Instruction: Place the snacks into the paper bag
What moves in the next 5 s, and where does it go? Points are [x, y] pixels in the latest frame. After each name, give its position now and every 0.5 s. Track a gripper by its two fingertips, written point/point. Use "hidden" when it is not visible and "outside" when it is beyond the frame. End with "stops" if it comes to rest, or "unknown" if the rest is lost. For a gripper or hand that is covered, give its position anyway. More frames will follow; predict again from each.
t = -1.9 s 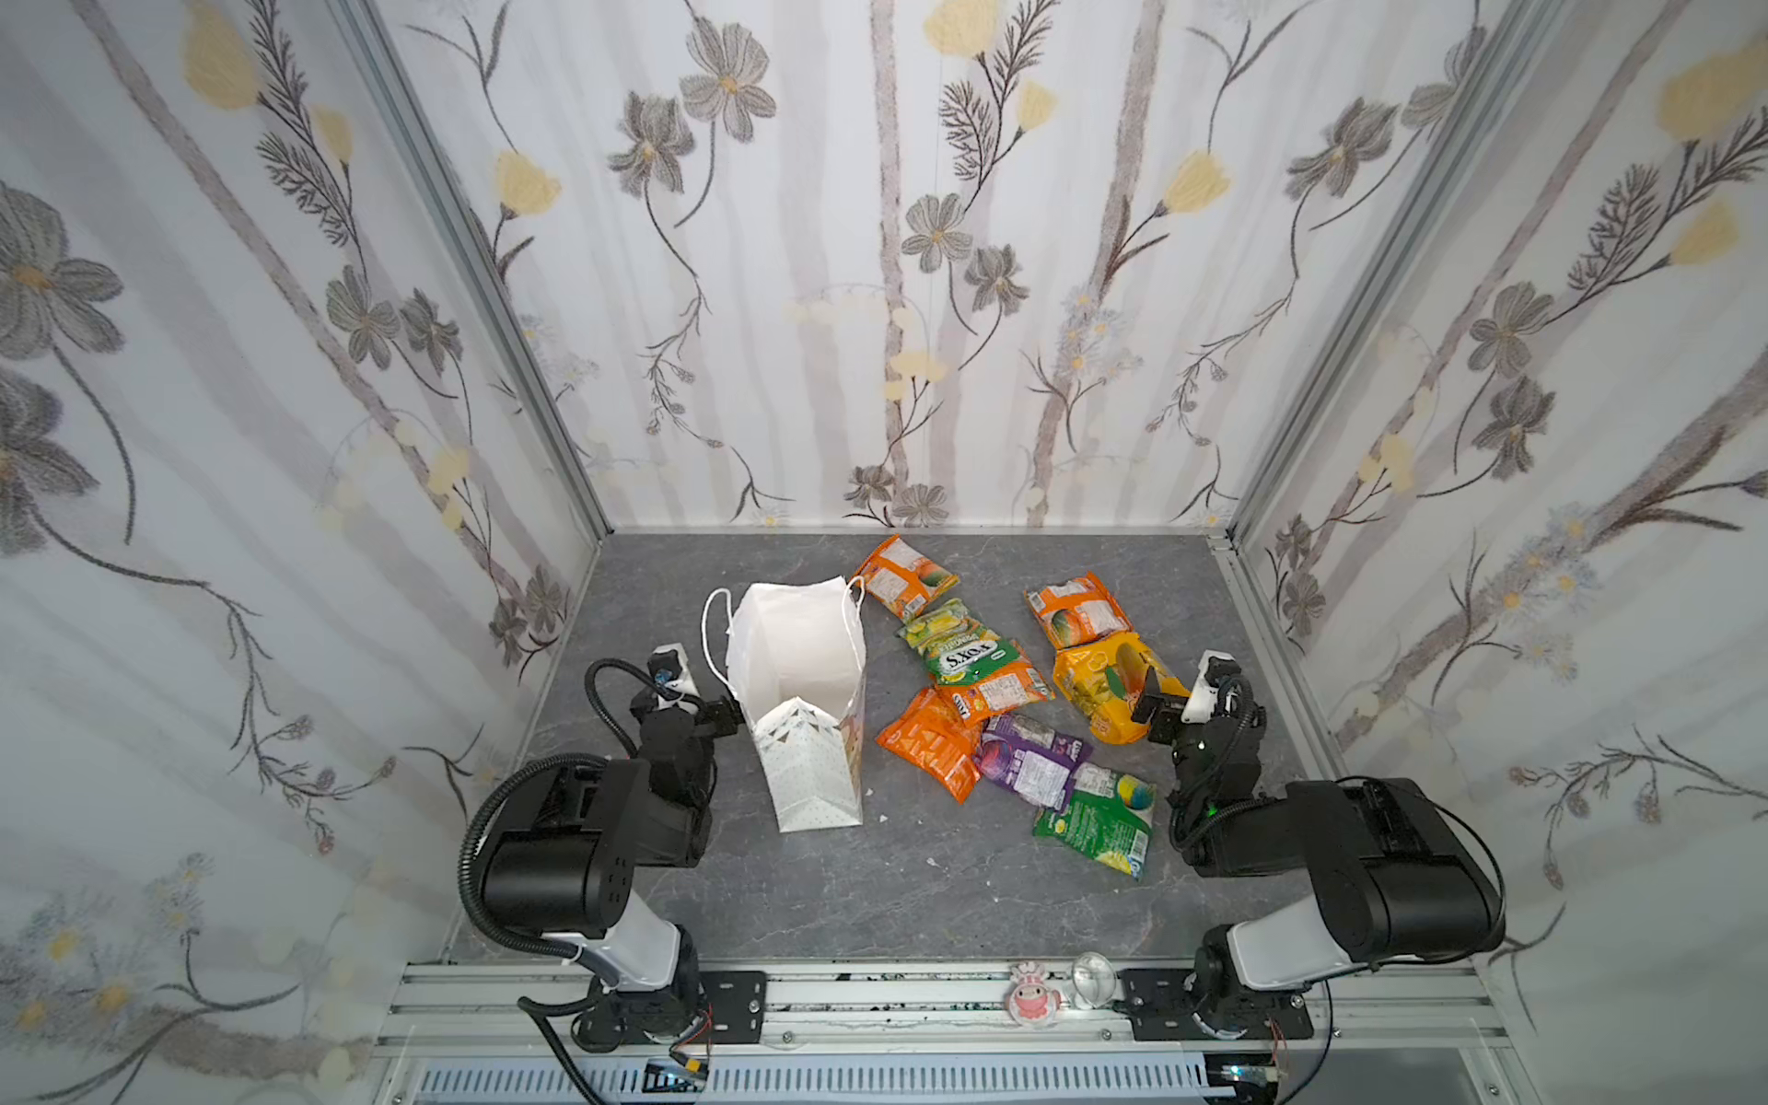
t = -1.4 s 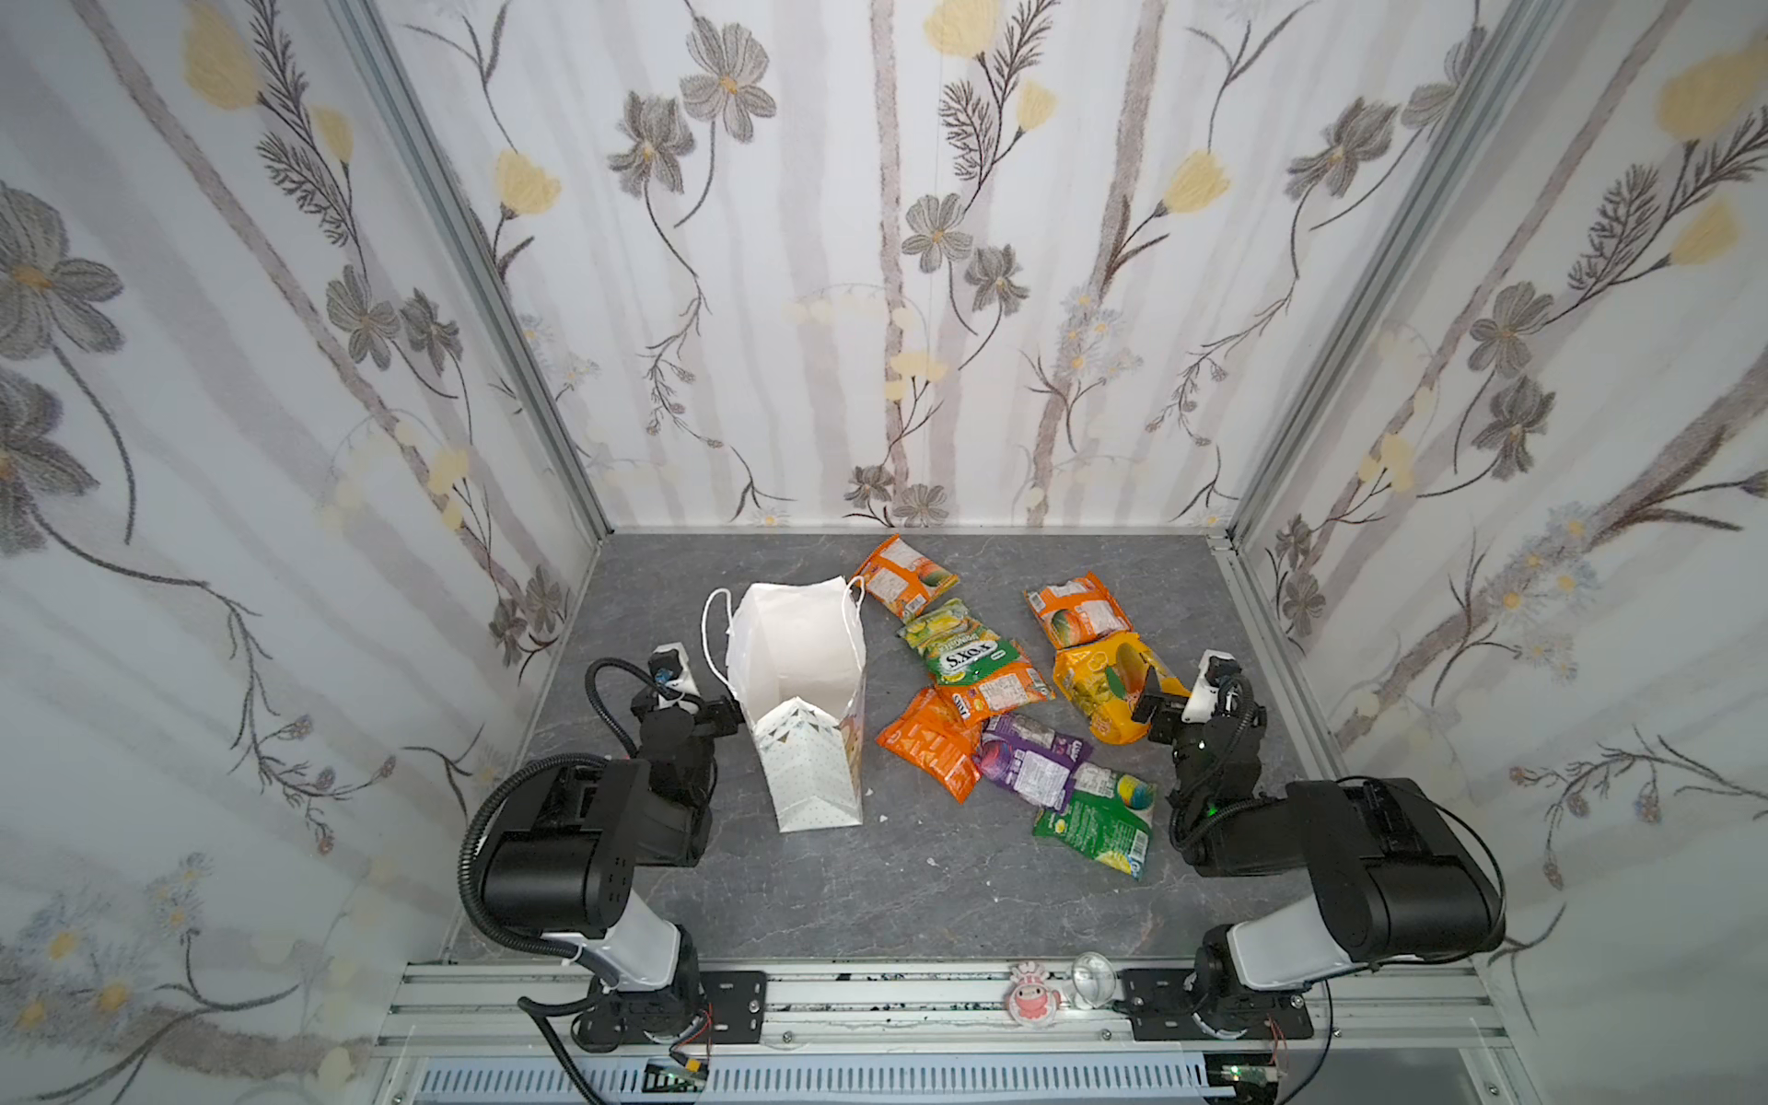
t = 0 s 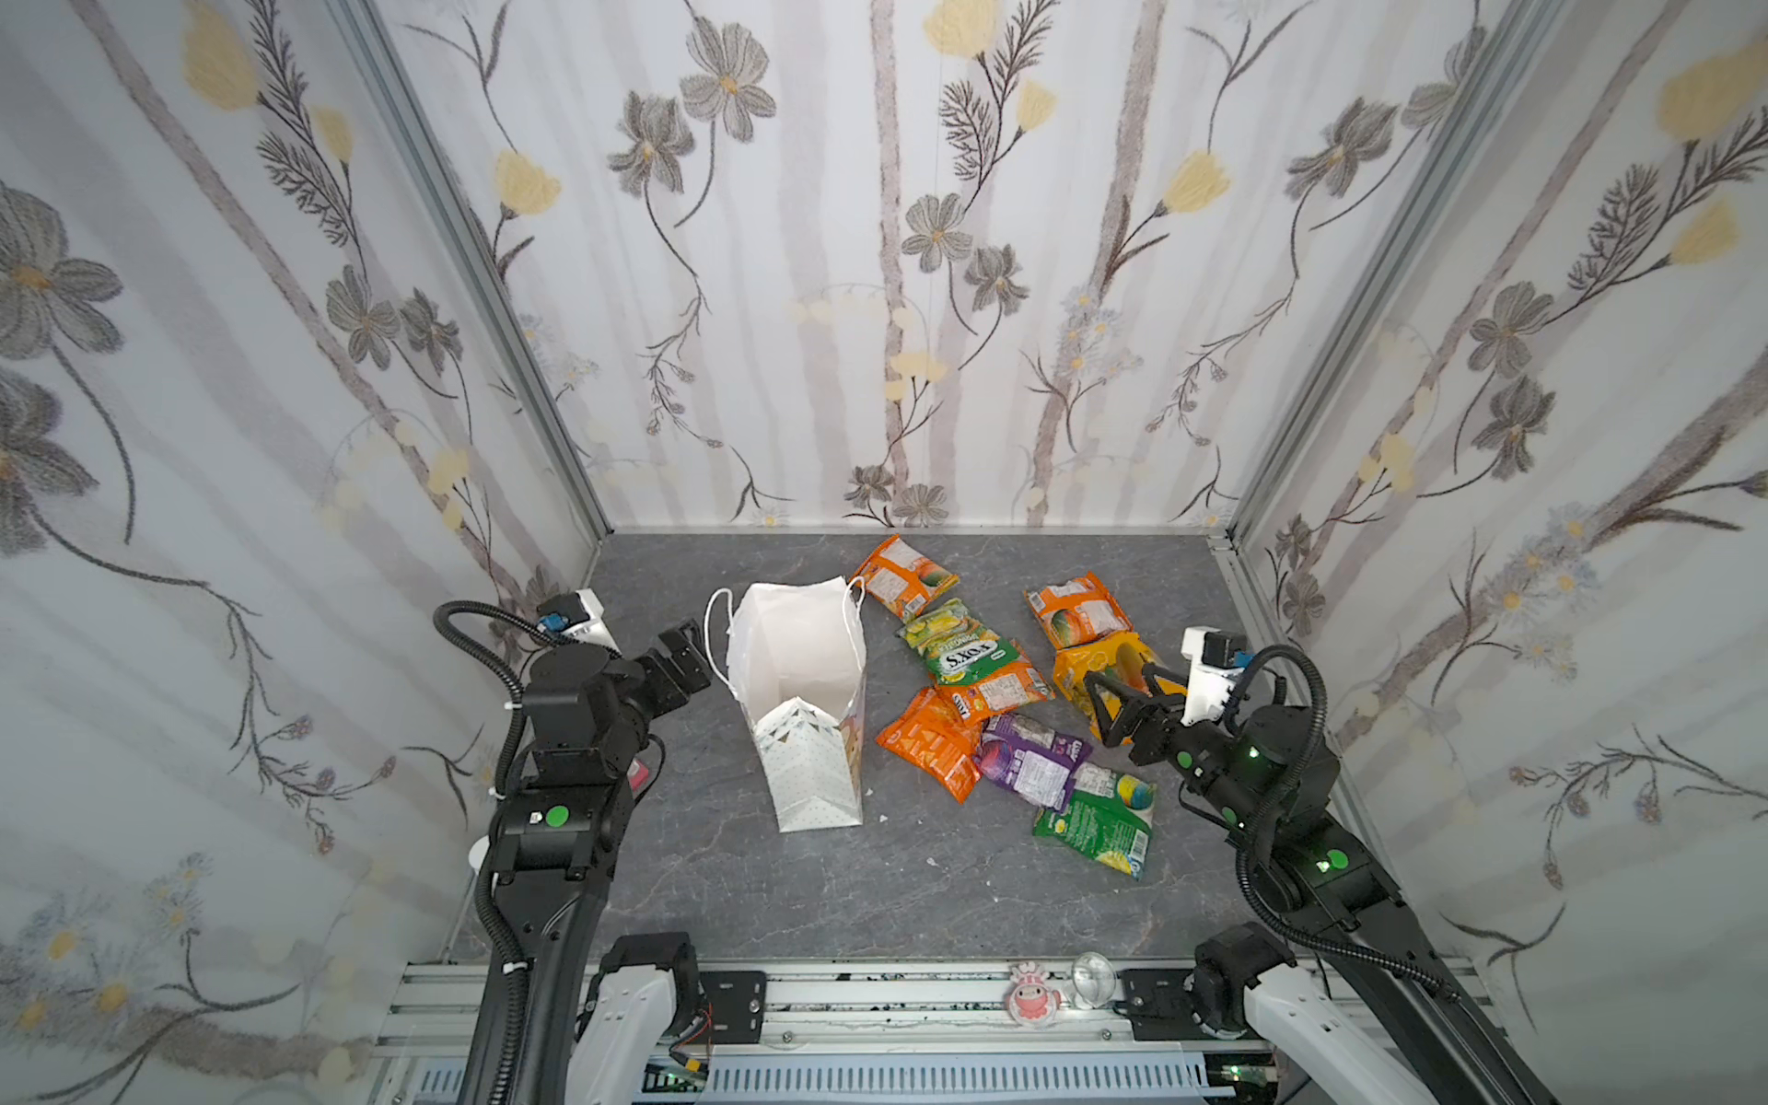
left gripper: [693, 624]/[710, 677] [738, 630]/[735, 685] [757, 630]/[746, 688] [757, 638]/[748, 690] [754, 633]/[749, 685] stops
right gripper: [1091, 680]/[1105, 740] [1005, 740]/[1028, 790] [997, 749]/[1017, 796] [990, 754]/[1006, 803] [986, 767]/[1000, 819] [991, 768]/[1005, 823] [996, 766]/[1008, 823] [1003, 768]/[1010, 815] [1015, 775]/[1015, 794] [1022, 761]/[1025, 779] [1030, 742]/[1033, 759]

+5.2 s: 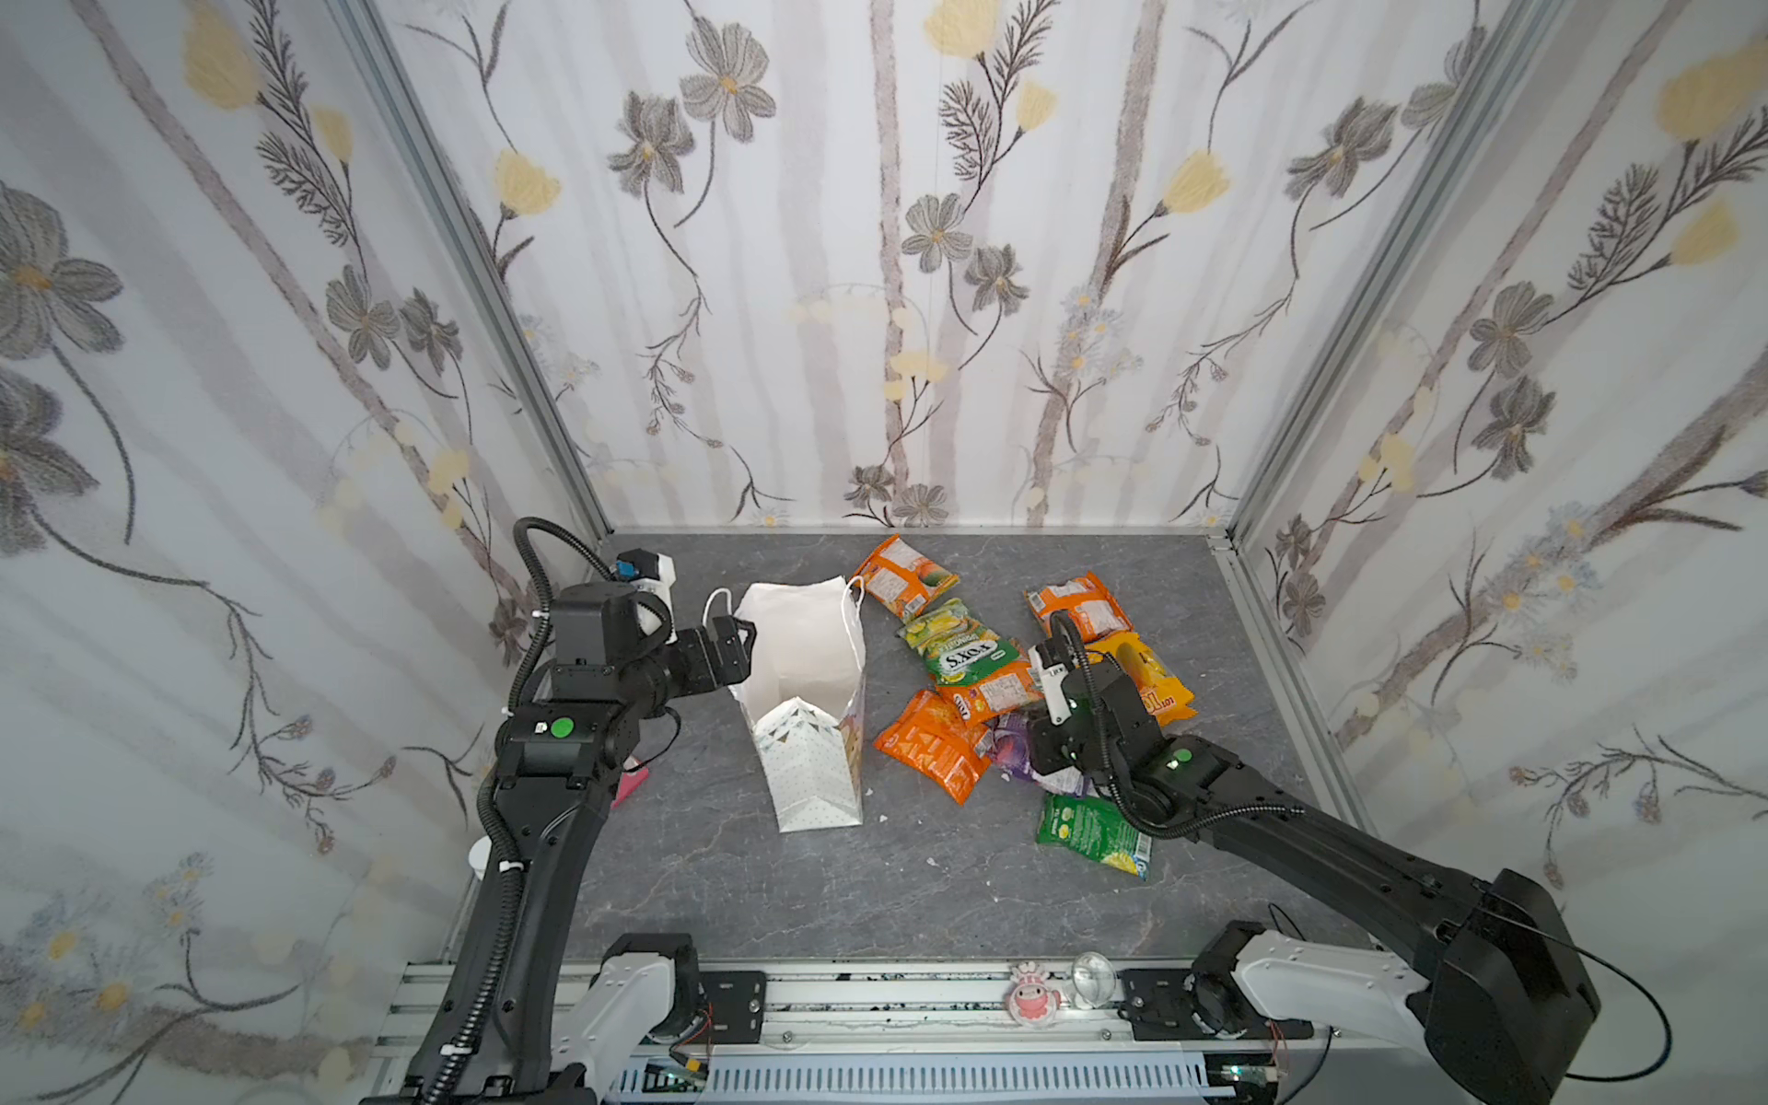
purple snack packet: [1039, 754] [1044, 757] [1040, 755] [1039, 754] [1039, 754] [1043, 752] [1049, 724] [1052, 682] [1011, 654] [950, 603] [864, 579]
right gripper: [1033, 735]/[1036, 751] [1052, 710]/[1064, 751] [1057, 758]/[1070, 802] [1077, 773]/[1086, 817] [1073, 769]/[1084, 813] [1074, 770]/[1080, 793] [1067, 734]/[1070, 747] [1055, 682]/[1058, 693] [1008, 632]/[1011, 643] [946, 580]/[949, 590] [860, 555]/[863, 564]

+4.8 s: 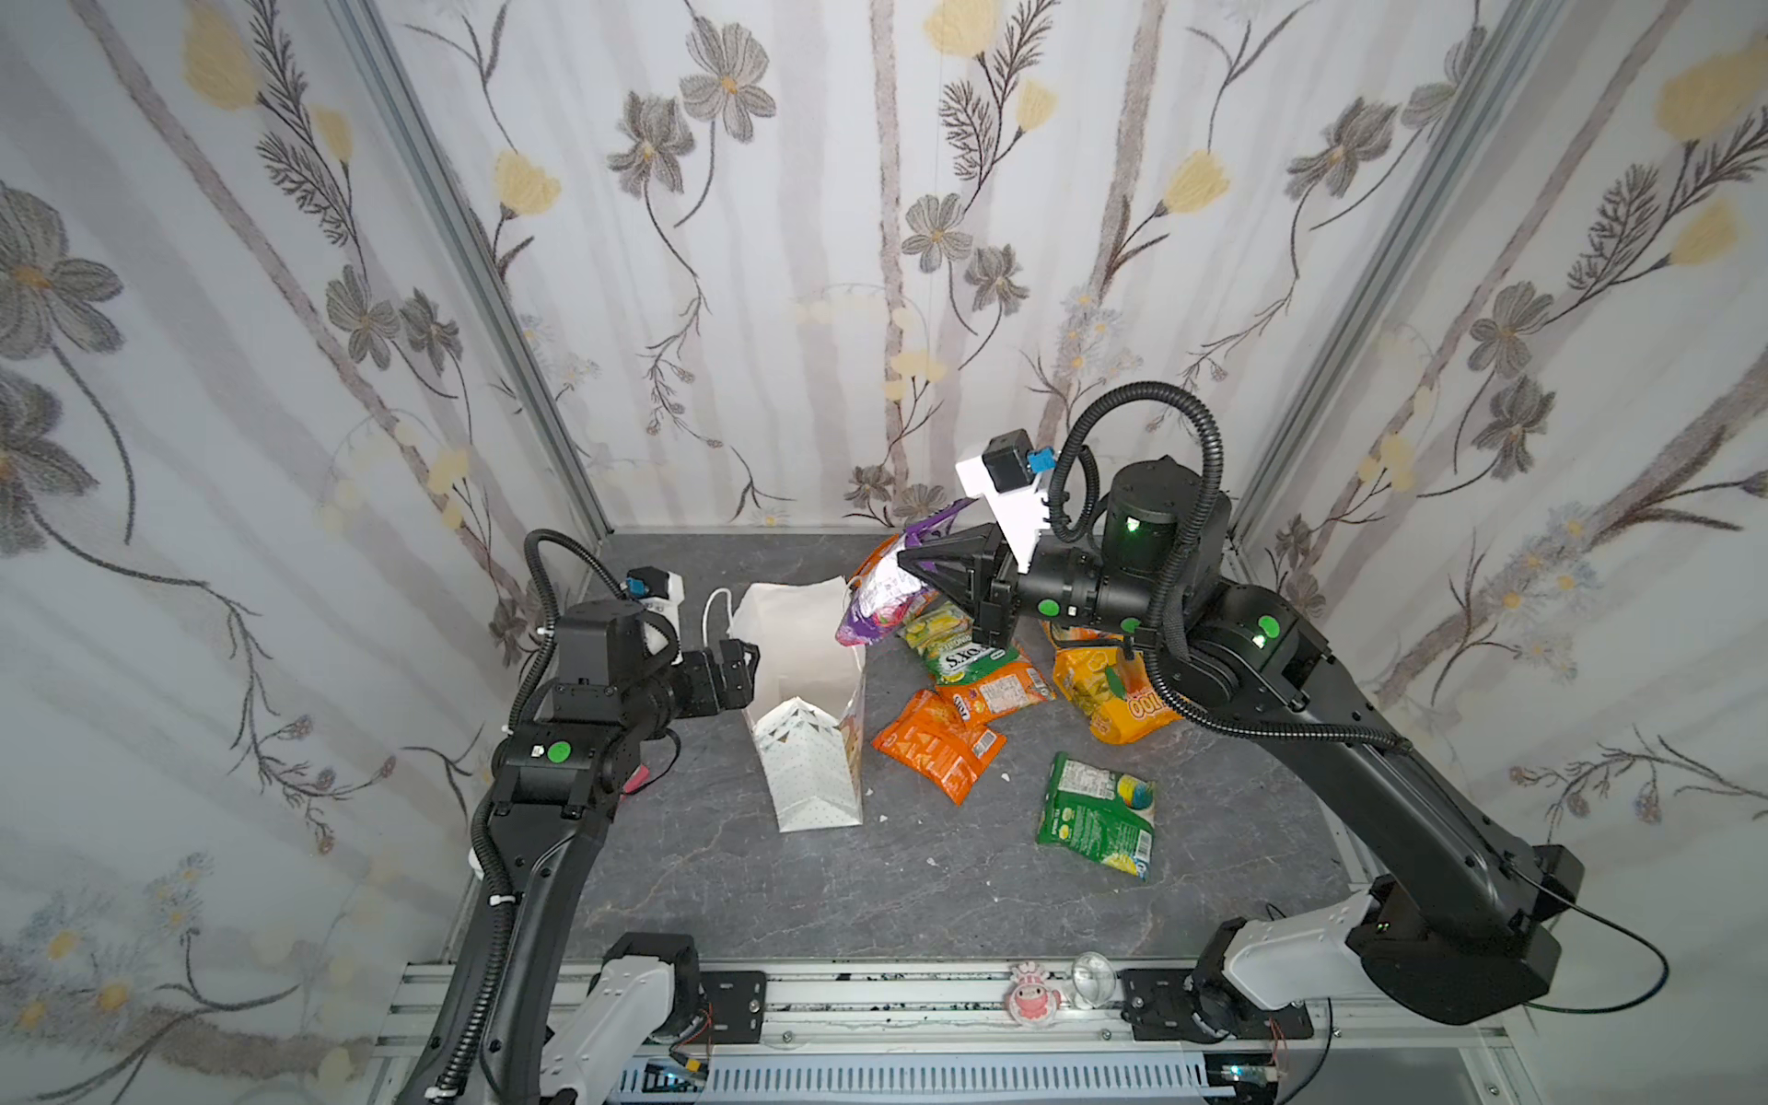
purple snack packet: [901, 575] [809, 586] [780, 598] [811, 620] [827, 651] [840, 671] [850, 689] [859, 707] stops
right gripper: [898, 555]/[901, 564] [804, 555]/[807, 564] [772, 576]/[774, 584] [803, 596]/[806, 604] [823, 630]/[826, 639] [830, 649]/[833, 657] [825, 643]/[840, 669] [818, 633]/[848, 680] [859, 651]/[899, 698] [978, 717]/[1010, 772] [1034, 763]/[1049, 823]

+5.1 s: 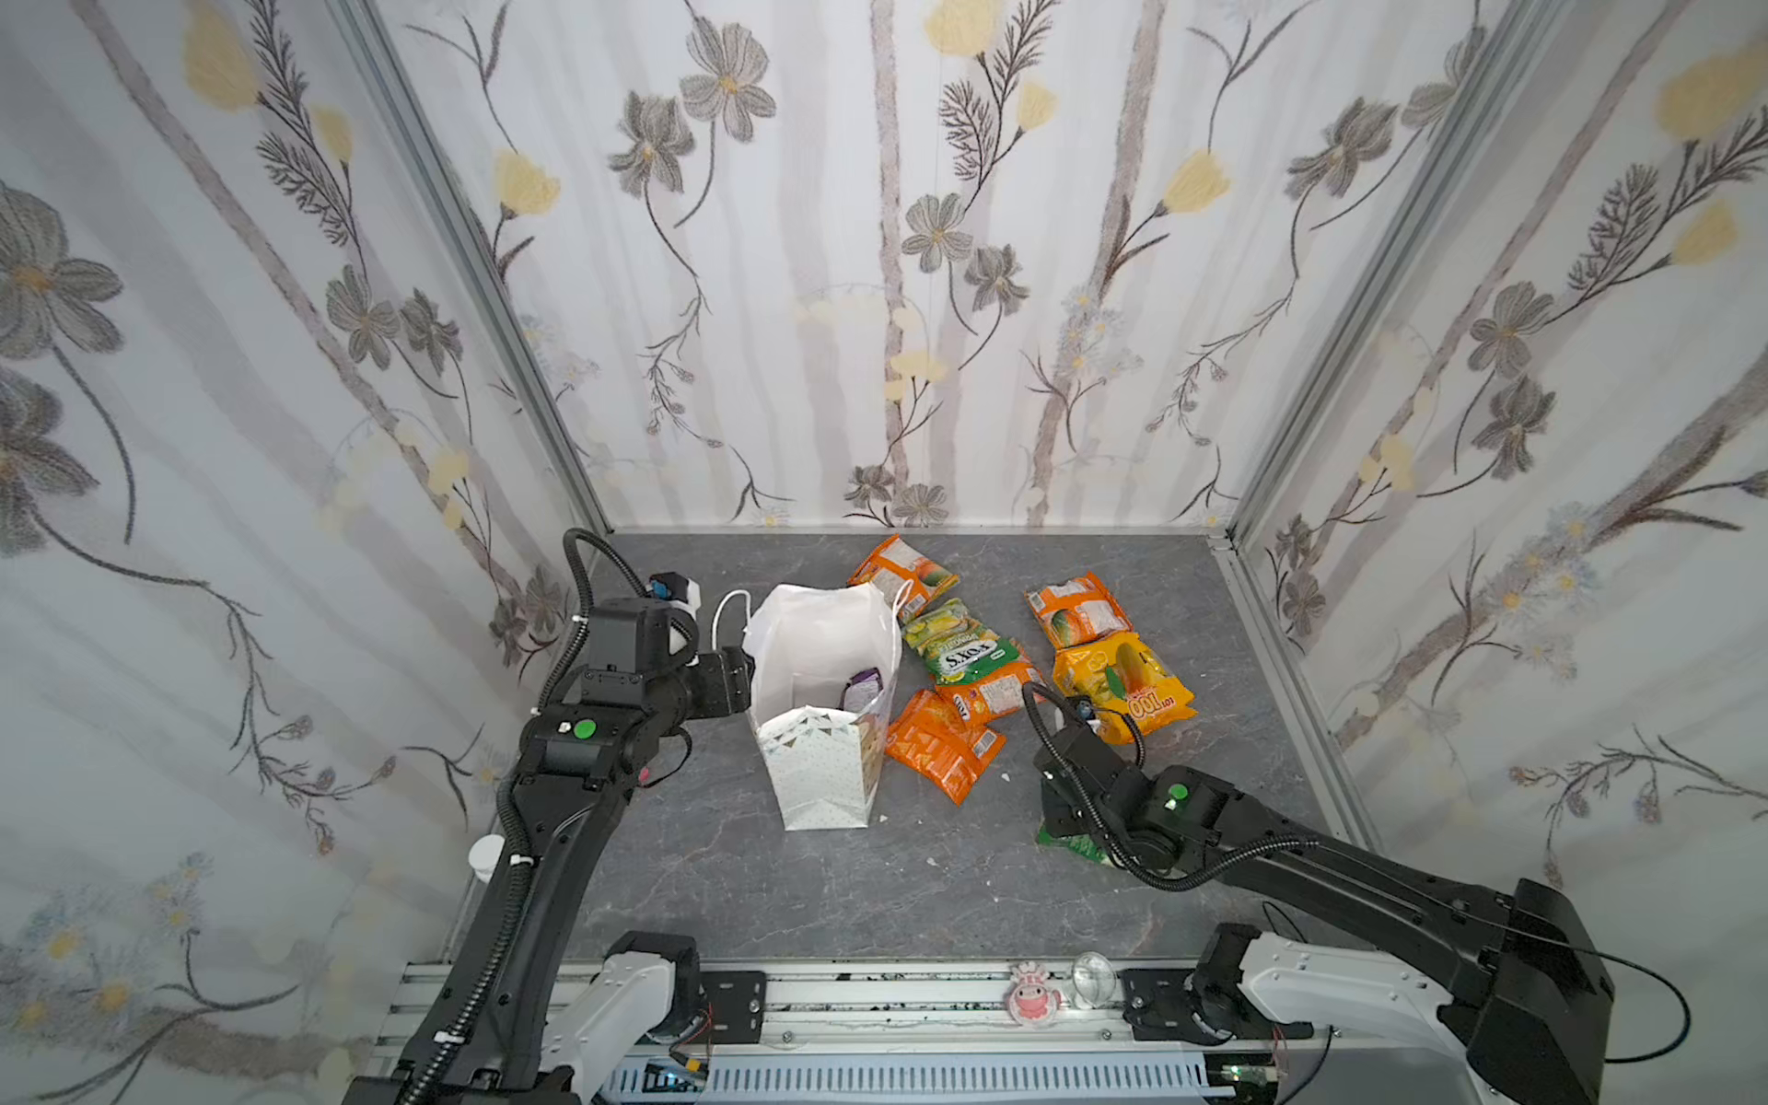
green Fox's candy packet: [1097, 818] [1097, 818] [1097, 818] [1097, 818] [1097, 818] [1099, 819] [1095, 822] [1085, 812] [1066, 795] [1039, 766] [1009, 718]
right gripper: [1042, 771]/[1052, 832] [1032, 778]/[1048, 839] [1029, 783]/[1041, 843] [1033, 787]/[1038, 844] [1038, 792]/[1036, 844] [1045, 801]/[1040, 837] [1048, 809]/[1046, 825] [1052, 806]/[1052, 820] [1050, 787]/[1051, 800] [1038, 755]/[1041, 766] [1016, 709]/[1019, 720]

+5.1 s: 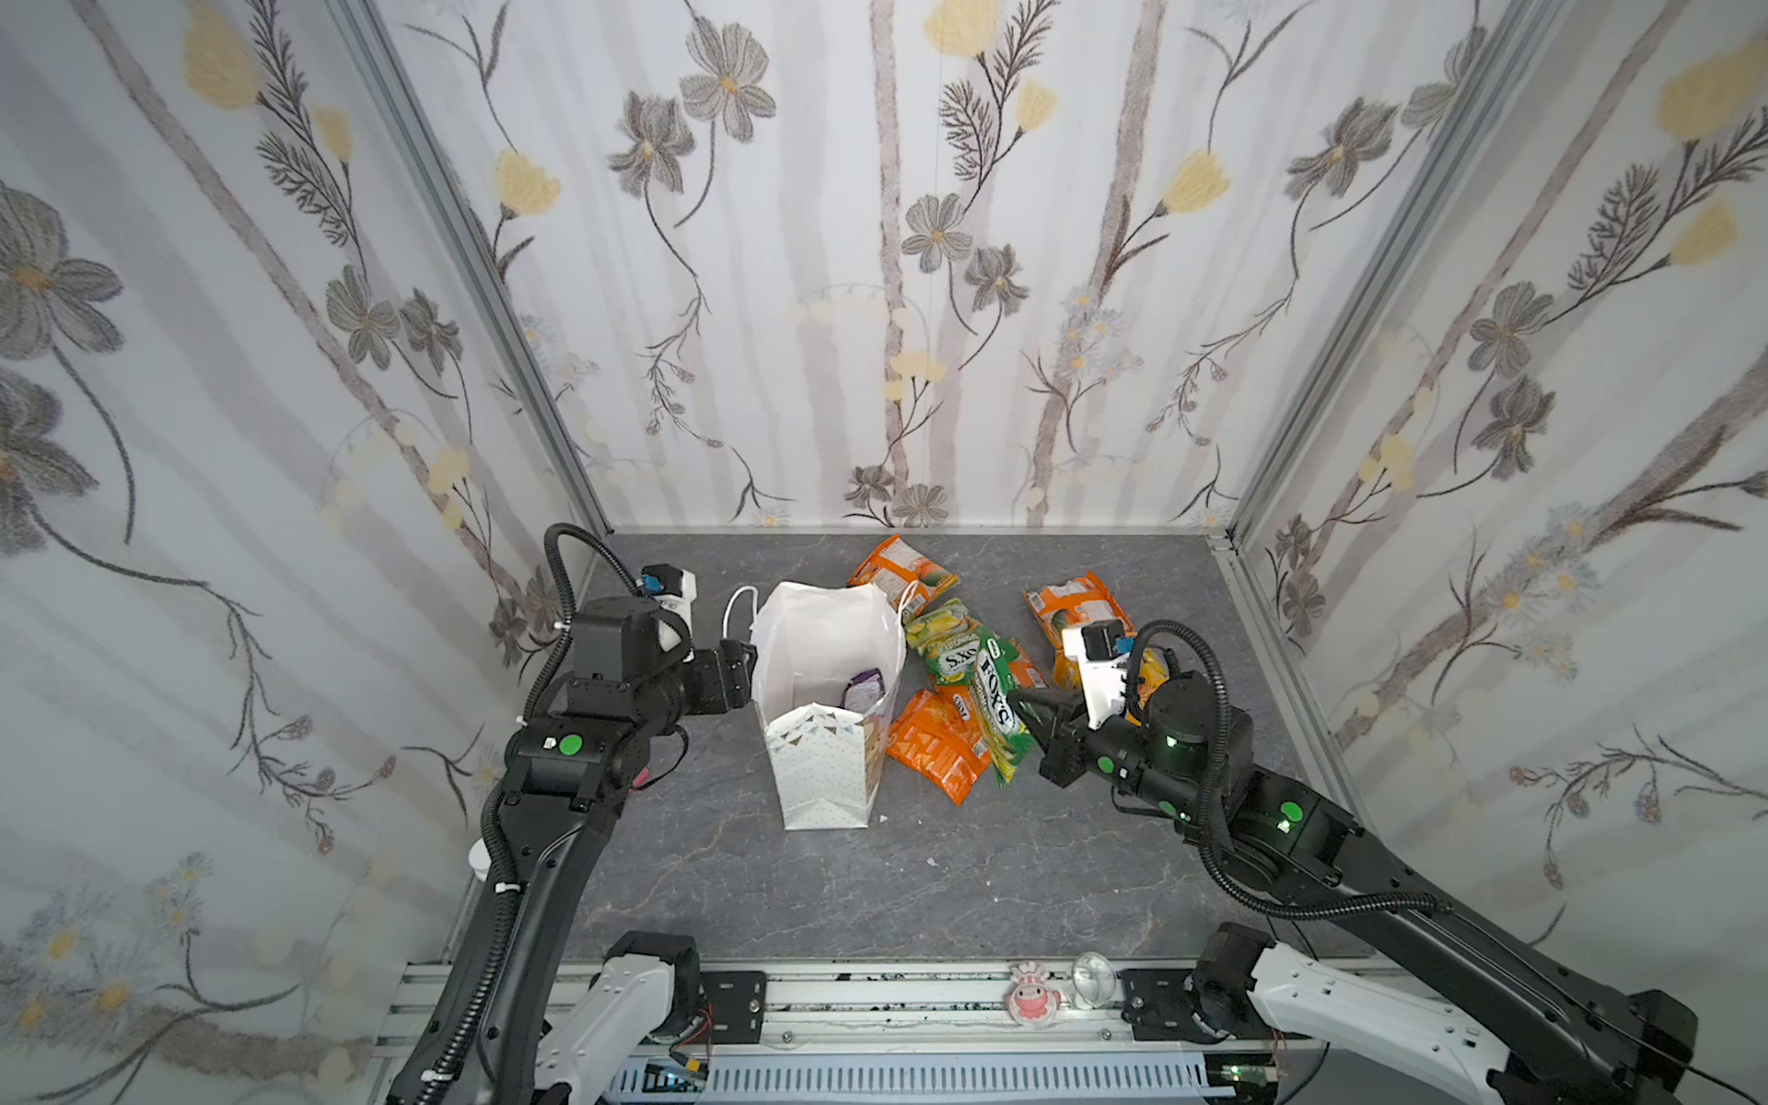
green Fox's candy packet: [1003, 707] [959, 655] [905, 629] [856, 607] [828, 607] [817, 618] [827, 639] [833, 646] [820, 672] [791, 707] [789, 707]
right gripper: [1011, 699]/[1014, 710] [975, 649]/[978, 660] [918, 617]/[921, 628] [865, 591]/[868, 602] [830, 588]/[833, 599] [816, 593]/[819, 604] [823, 611]/[826, 622] [831, 618]/[835, 631] [823, 622]/[839, 653] [803, 618]/[841, 678] [823, 627]/[867, 690]

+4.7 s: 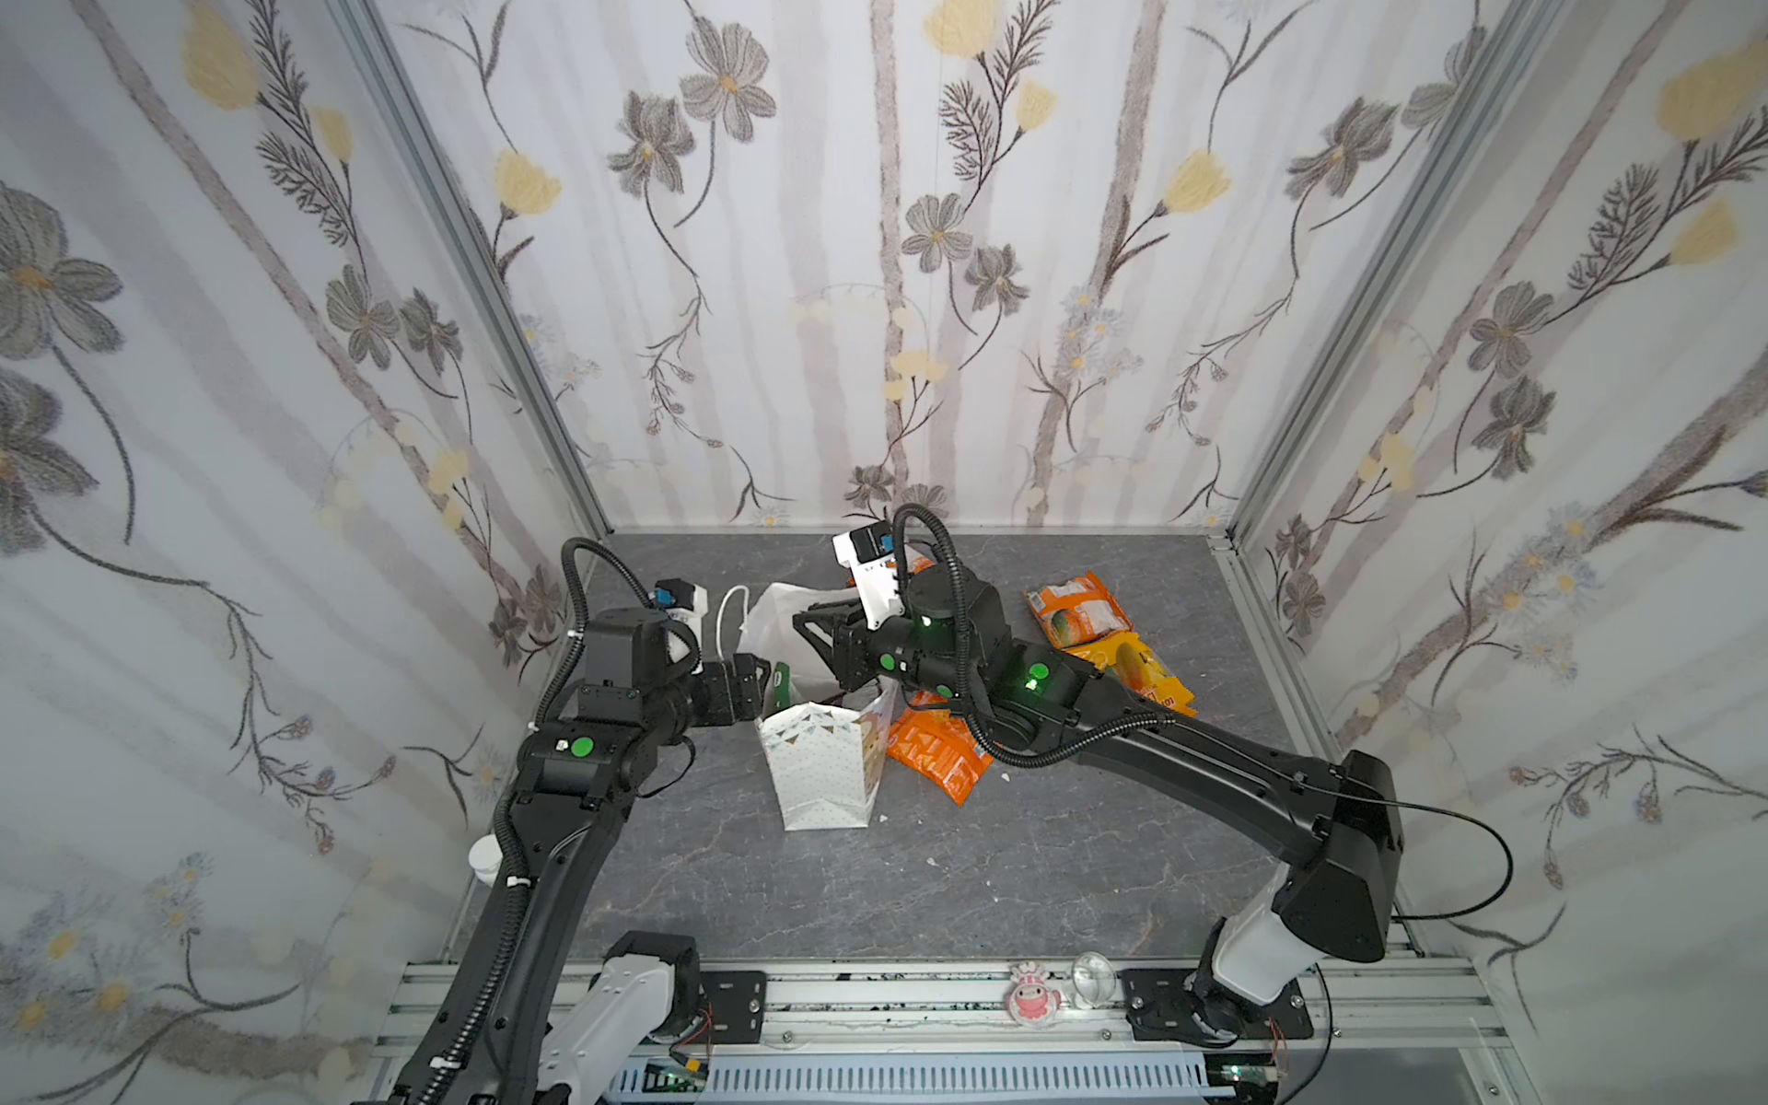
right gripper: [796, 616]/[837, 680] [841, 634]/[886, 697] [912, 661]/[954, 729] [1010, 694]/[1036, 759] [1043, 731]/[1060, 788] [987, 777]/[1011, 835] [949, 788]/[979, 849] [929, 790]/[964, 853] [925, 788]/[964, 849] stops

